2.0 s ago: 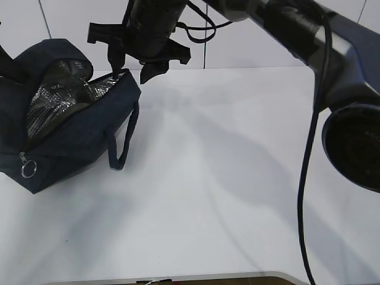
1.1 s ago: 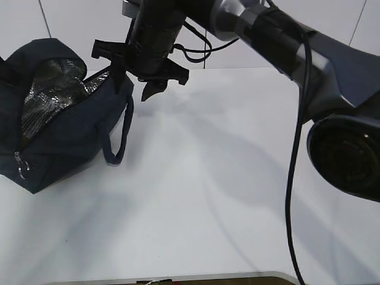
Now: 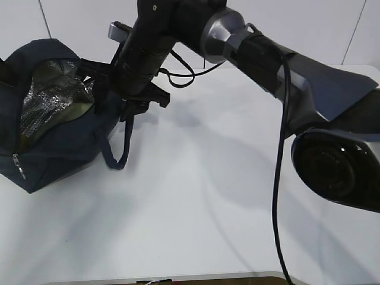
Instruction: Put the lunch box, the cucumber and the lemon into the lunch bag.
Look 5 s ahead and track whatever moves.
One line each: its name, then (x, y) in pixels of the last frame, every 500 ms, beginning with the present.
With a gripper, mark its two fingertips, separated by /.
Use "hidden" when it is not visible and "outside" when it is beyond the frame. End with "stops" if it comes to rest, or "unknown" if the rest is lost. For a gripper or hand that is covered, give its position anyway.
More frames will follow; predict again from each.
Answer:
navy lunch bag: (52, 116) (52, 116) (52, 118) (81, 115) (110, 113) (151, 111) (179, 117) (181, 120) (183, 121) (185, 121) (186, 121)
robot's left gripper: (16, 82)/(16, 82) (15, 83)/(15, 83) (20, 85)/(20, 85) (43, 81)/(43, 81) (70, 68)/(70, 68) (132, 65)/(132, 65) (163, 93)/(163, 93) (163, 91)/(163, 91) (163, 91)/(163, 90) (159, 93)/(167, 87) (154, 81)/(166, 71)
robot's right gripper: (99, 108)/(122, 115) (109, 111)/(110, 111) (111, 110)/(112, 110) (113, 85)/(114, 85) (136, 75)/(136, 74) (192, 52)/(192, 52) (201, 55)/(201, 54) (199, 69)/(200, 68) (192, 73)/(205, 64) (191, 65)/(207, 54) (195, 32)/(214, 21)

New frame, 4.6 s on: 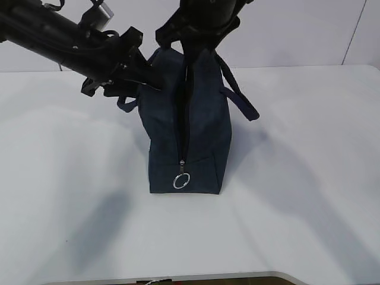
robot's left gripper: (158, 94)/(168, 86) (150, 75)/(161, 65) (111, 76)/(124, 69) (71, 76)/(86, 71) (48, 53)/(64, 46) (41, 48)/(58, 39) stops
robot's right gripper: (191, 59)/(208, 48) (196, 20)/(216, 10) outside (246, 10)/outside (251, 80)/(271, 65) (225, 104)/(240, 94) (228, 146)/(240, 138) (220, 175)/(230, 167) (201, 190)/(211, 183) (195, 199)/(211, 188) (185, 201)/(203, 188)

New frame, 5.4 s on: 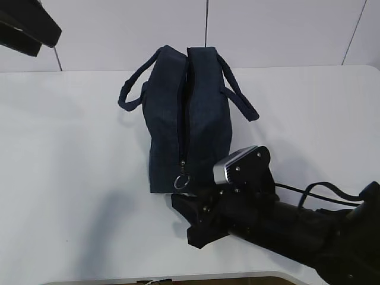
robot's left gripper: (42, 48)/(59, 39) (42, 48)/(59, 39) (42, 48)/(59, 39) (42, 48)/(59, 39) (43, 47)/(58, 39) (45, 46)/(60, 38) (46, 45)/(61, 37) (47, 45)/(62, 36) (47, 45)/(61, 36) (49, 46)/(63, 38) (42, 71)/(58, 70)
robot's right gripper: (175, 201)/(193, 188) (169, 192)/(187, 180) (169, 185)/(188, 174) (161, 188)/(180, 175) (163, 186)/(178, 175) (167, 191)/(179, 182) (168, 193)/(178, 185) (171, 193)/(177, 189) (172, 186)/(178, 182) (175, 186)/(176, 186) (176, 181)/(176, 181)

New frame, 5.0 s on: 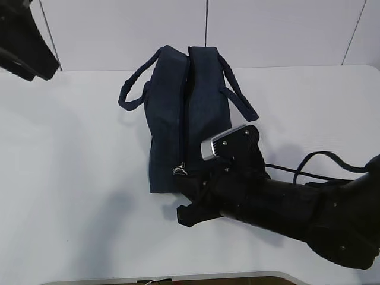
navy lunch bag: (188, 120) (188, 120) (190, 119) (186, 115) (185, 112) (188, 112) (191, 113) (190, 113) (186, 114) (186, 116) (185, 118)
robot's left gripper: (41, 73)/(56, 72) (32, 145)/(47, 147) (52, 153)/(66, 155) (69, 167)/(82, 169) (100, 137)/(114, 140) (132, 131)/(150, 138) (147, 125)/(168, 133) (157, 120)/(178, 126) (170, 131)/(172, 132) (172, 139)/(172, 139) (171, 140)/(171, 140)
robot's right gripper: (176, 181)/(176, 181) (191, 171)/(191, 170) (196, 155)/(196, 154) (189, 107)/(189, 107) (191, 84)/(191, 83) (192, 82)/(192, 82) (192, 81)/(192, 81) (192, 81)/(192, 81) (190, 67)/(190, 67) (190, 63)/(190, 63) (182, 47)/(183, 47)

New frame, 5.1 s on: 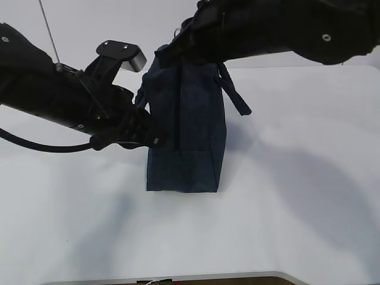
navy lunch bag: (185, 118) (184, 118) (184, 119) (185, 118) (185, 118) (184, 119) (183, 120) (182, 122) (182, 123) (182, 125) (182, 126)
robot's left gripper: (170, 141)/(171, 141) (170, 141)/(171, 141) (170, 141)/(170, 141) (165, 125)/(177, 129) (158, 91)/(177, 94) (166, 99)/(175, 100) (170, 108)/(170, 108) (171, 115)/(171, 115) (171, 120)/(171, 120) (170, 128)/(170, 128) (146, 93)/(155, 96)
robot's right gripper: (181, 44)/(182, 44) (187, 44)/(188, 44) (183, 43)/(184, 43) (193, 47)/(193, 47) (194, 51)/(194, 51) (193, 50)/(194, 50) (192, 48)/(192, 48) (187, 34)/(187, 34) (197, 35)/(197, 35) (209, 39)/(209, 39) (210, 39)/(210, 39)

